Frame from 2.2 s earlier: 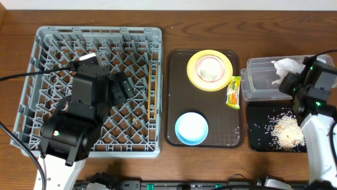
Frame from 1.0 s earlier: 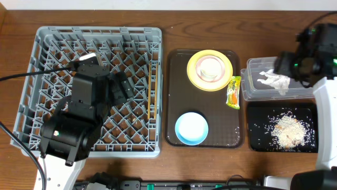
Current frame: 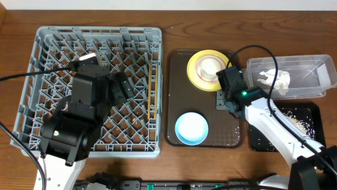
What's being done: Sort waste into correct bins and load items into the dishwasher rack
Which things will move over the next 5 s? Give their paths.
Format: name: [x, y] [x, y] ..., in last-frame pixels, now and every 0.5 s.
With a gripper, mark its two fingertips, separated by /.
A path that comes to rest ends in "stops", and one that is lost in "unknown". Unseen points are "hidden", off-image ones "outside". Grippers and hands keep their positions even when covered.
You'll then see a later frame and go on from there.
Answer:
left gripper: [122, 77]/[129, 96] [122, 77]/[129, 96] [122, 77]/[129, 96] [122, 77]/[129, 96] [122, 77]/[129, 96] [122, 77]/[129, 96] [122, 77]/[129, 96] [122, 77]/[129, 96] [136, 69]/[141, 88] [158, 54]/[161, 75] [196, 46]/[197, 64]
right gripper: [224, 95]/[238, 95] [227, 95]/[237, 94] [234, 92]/[238, 92] [252, 85]/[256, 85] [275, 79]/[278, 80] [293, 78]/[295, 80] [285, 74]/[293, 81] [281, 71]/[292, 81] [280, 72]/[291, 82] [279, 74]/[290, 83] [279, 74]/[290, 83]

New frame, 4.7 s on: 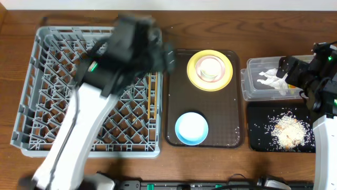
small white cup: [210, 68] [210, 68] hidden hidden hidden hidden hidden hidden hidden [161, 43] [158, 48]
left gripper: [167, 49]/[168, 70] [206, 47]/[208, 65] [217, 56]/[225, 72] [214, 62]/[222, 74] [214, 65]/[220, 74] [215, 68]/[218, 72] [215, 61]/[217, 65] [194, 50]/[194, 55] [173, 39]/[171, 44] [155, 31]/[152, 37] [152, 35]/[149, 41]

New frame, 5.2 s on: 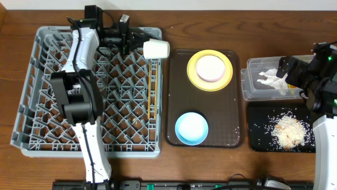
small white cup: [156, 50] [150, 55] [146, 57] [150, 56] hidden [150, 56] stops
light blue bowl: [192, 128] [192, 128] [192, 128] [192, 128] [192, 128] [192, 128] [192, 128] [191, 128] [189, 128] [187, 128] [172, 96]
left gripper: [151, 36]/[147, 42] [145, 41]/[142, 49] [139, 31]/[125, 43] [148, 35]/[137, 44] [191, 52]/[192, 69] [203, 95]/[202, 112] [208, 120]/[206, 134] [205, 128]/[205, 139] [202, 132]/[203, 136] [201, 132]/[202, 136] [180, 94]/[180, 98]

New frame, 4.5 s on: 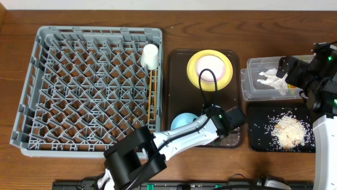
light blue bowl: [187, 128] [172, 96] [157, 63] [152, 62] [149, 63] [145, 63] [145, 64] [147, 65] [145, 71] [141, 76] [140, 77]
left gripper: [201, 132]/[202, 136] [180, 94]/[180, 98] [159, 56]/[159, 59] [150, 51]/[150, 54] [148, 51]/[148, 54] [141, 52]/[141, 55] [139, 52]/[139, 55] [140, 52]/[139, 55] [135, 54]/[137, 60] [126, 57]/[124, 74] [118, 57]/[118, 75]

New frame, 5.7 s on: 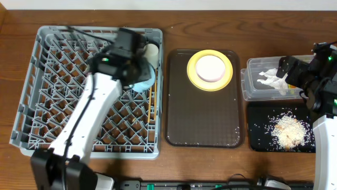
pale pink bowl: [210, 69] [210, 69] [210, 69] [211, 68] [212, 68] [211, 69] [207, 73] hidden [196, 85] stops
yellow plate: [210, 70] [210, 70] [210, 70] [210, 70] [210, 70] [209, 71] [203, 78] [198, 86] [195, 89] stops
left gripper: [144, 60]/[146, 78] [182, 62]/[181, 79] [199, 66]/[193, 78] [201, 67]/[195, 76] [202, 69]/[197, 75] [201, 72]/[197, 77] [197, 78]/[193, 84] [197, 87]/[193, 98] [203, 84]/[203, 97] [207, 81]/[211, 93] [206, 83]/[213, 93]

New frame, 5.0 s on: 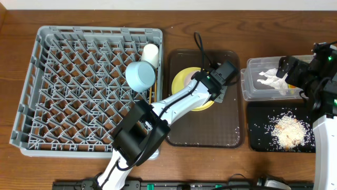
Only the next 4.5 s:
pale pink bowl: [198, 84] [197, 84] [195, 84] [189, 84] [174, 84] [152, 89] [144, 98] [143, 98] [144, 99] [146, 100]
left gripper: [206, 83]/[213, 93] [206, 84]/[212, 93] [206, 87]/[210, 93] [200, 85]/[203, 89] [179, 78]/[181, 83] [151, 78]/[150, 82] [139, 86]/[138, 90] [137, 87]/[136, 90] [138, 87]/[138, 90] [141, 87]/[140, 91]

